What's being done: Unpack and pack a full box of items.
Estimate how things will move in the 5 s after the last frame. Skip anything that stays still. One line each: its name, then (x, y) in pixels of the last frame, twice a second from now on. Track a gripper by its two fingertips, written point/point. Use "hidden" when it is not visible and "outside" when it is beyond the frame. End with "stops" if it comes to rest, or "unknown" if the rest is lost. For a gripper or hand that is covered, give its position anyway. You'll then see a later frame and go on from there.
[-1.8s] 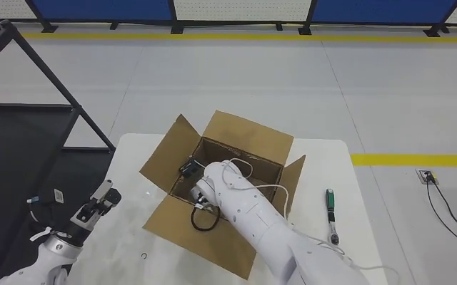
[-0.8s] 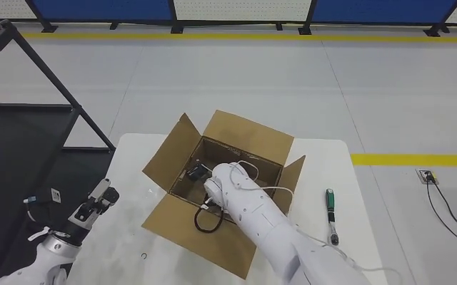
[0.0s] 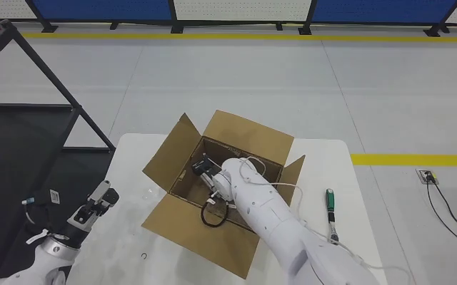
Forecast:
small white bottle: hidden hidden hidden hidden hidden (299, 177) (312, 211) (314, 214) (315, 216) stops
robot's left gripper: (111, 191)/(105, 183) (120, 191)/(115, 186) (118, 195)/(111, 192) (113, 198)/(105, 196) (101, 198)/(92, 197) (116, 197)/(111, 198) (121, 198)/(117, 199) (118, 201)/(112, 201) (115, 202)/(109, 203) (107, 200)/(103, 199) (111, 209)/(117, 207)
robot's right gripper: (214, 194)/(221, 189) (210, 185)/(216, 181) (201, 172)/(209, 167) (210, 182)/(218, 176) (210, 175)/(219, 169) (309, 185)/(319, 185) (302, 223)/(310, 225) (308, 222)/(318, 225) (308, 224)/(320, 227) (309, 226)/(328, 230) (309, 208)/(328, 213)

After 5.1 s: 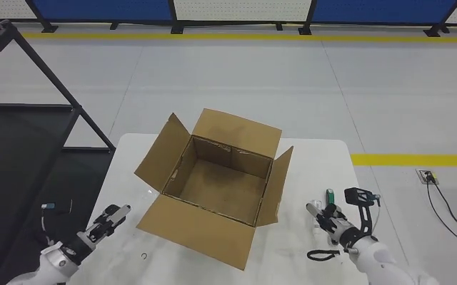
small white bottle: (317, 219) (317, 219) (317, 219) (317, 219) (317, 219) (317, 219) (317, 219) (317, 219) (317, 219) (323, 208) (299, 179)
robot's left gripper: (119, 210)/(128, 207) (131, 206)/(141, 204) (142, 215)/(156, 216) (159, 221)/(161, 222) (161, 231)/(164, 232) (162, 242)/(170, 249) (144, 237)/(157, 252) (131, 228)/(141, 239) (131, 229)/(139, 239) (130, 229)/(138, 239) (122, 227)/(128, 236)
robot's right gripper: (304, 205)/(327, 209) (300, 207)/(334, 212) (304, 200)/(336, 206) (304, 194)/(336, 202) (294, 191)/(327, 197) (292, 189)/(329, 196) (302, 196)/(343, 205) (301, 213)/(345, 214) (301, 219)/(334, 219) (312, 217)/(322, 217) (317, 173)/(329, 172)

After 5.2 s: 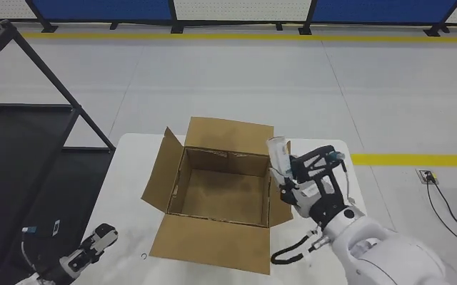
small white bottle: (281, 163) (218, 185) hidden hidden hidden hidden (224, 189) stops
robot's left gripper: (111, 228)/(114, 234) (104, 238)/(101, 245) stops
robot's right gripper: (271, 169)/(284, 163) (196, 186)/(206, 177) (197, 186)/(207, 178) (220, 186)/(227, 179) (216, 195)/(234, 181) (195, 193)/(227, 170) (218, 175)/(272, 159) (315, 182)/(365, 194) (320, 208)/(348, 215) (319, 211)/(339, 214) (321, 215)/(338, 217)

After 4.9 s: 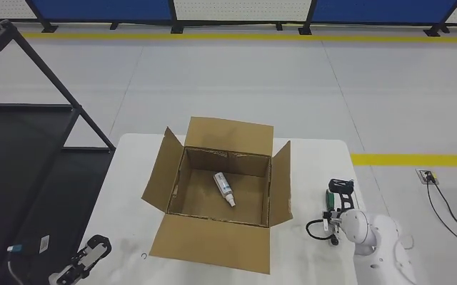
small white bottle: (224, 189) (224, 189) (224, 189) (224, 189) (224, 189) (224, 189) (218, 191) (208, 196) (197, 200) stops
green-handled ratchet wrench: (332, 217) (334, 207) (282, 172) (226, 160) (219, 178) hidden hidden hidden hidden (241, 196) (241, 196)
robot's left gripper: (105, 239)/(102, 247) (105, 239)/(102, 247) (105, 239)/(102, 247) (105, 239)/(102, 247) (105, 239)/(102, 247) (105, 239)/(102, 247) (105, 239)/(102, 247) (105, 239)/(102, 247) (93, 211)/(91, 222) (87, 198)/(90, 202) (138, 181)/(139, 181)
robot's right gripper: (320, 213)/(339, 216) (332, 207)/(333, 207) (321, 153)/(323, 152) (208, 159)/(209, 158) (220, 179)/(221, 178) (238, 190)/(239, 189) (236, 197)/(245, 190) (223, 183)/(232, 177) (224, 174)/(225, 173) (227, 160)/(228, 160) (299, 150)/(299, 150)

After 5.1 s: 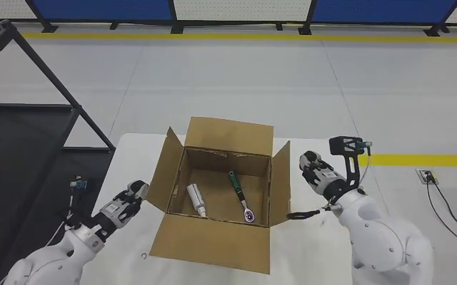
brown cardboard box: (219, 192) (219, 192) (219, 192) (219, 192) (219, 192) (219, 192) (216, 193) (211, 195) stops
robot's left gripper: (148, 184)/(148, 184) (180, 189)/(180, 189) (203, 187)/(203, 187) (208, 191)/(208, 191) (209, 190)/(209, 190) (191, 169)/(192, 170) (112, 175)/(121, 184) (111, 185)/(119, 190) (108, 199)/(106, 204) (120, 236)/(109, 243) (141, 253)/(132, 264)
robot's right gripper: (298, 156)/(299, 156) (263, 169)/(263, 169) (246, 174)/(246, 173) (244, 176)/(244, 176) (246, 171)/(246, 170) (270, 141)/(272, 142) (268, 137)/(293, 144) (248, 131)/(272, 139) (245, 128)/(269, 137) (241, 132)/(260, 142) (240, 125)/(258, 134)

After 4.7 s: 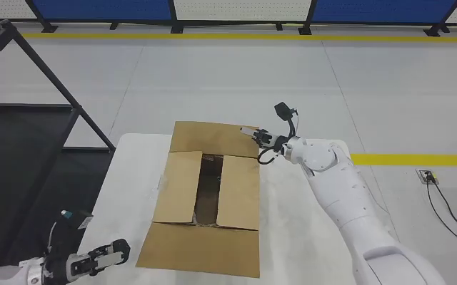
robot's left gripper: (128, 248)/(120, 257) (139, 246)/(124, 255) (141, 251)/(131, 257) (151, 246)/(136, 252) (152, 214)/(137, 213) (154, 191)/(153, 185) (159, 187)/(164, 183) (166, 185)/(175, 179) (162, 178)/(167, 170) (112, 187)/(109, 172) (117, 194)/(130, 185)
robot's right gripper: (240, 129)/(259, 139) (239, 124)/(258, 132) (240, 124)/(259, 130) (240, 126)/(260, 130) (235, 140)/(256, 138) (223, 159)/(244, 153) (230, 152)/(245, 161) (249, 154)/(249, 175) (245, 163)/(247, 183) (235, 174)/(242, 186) (238, 166)/(242, 180)

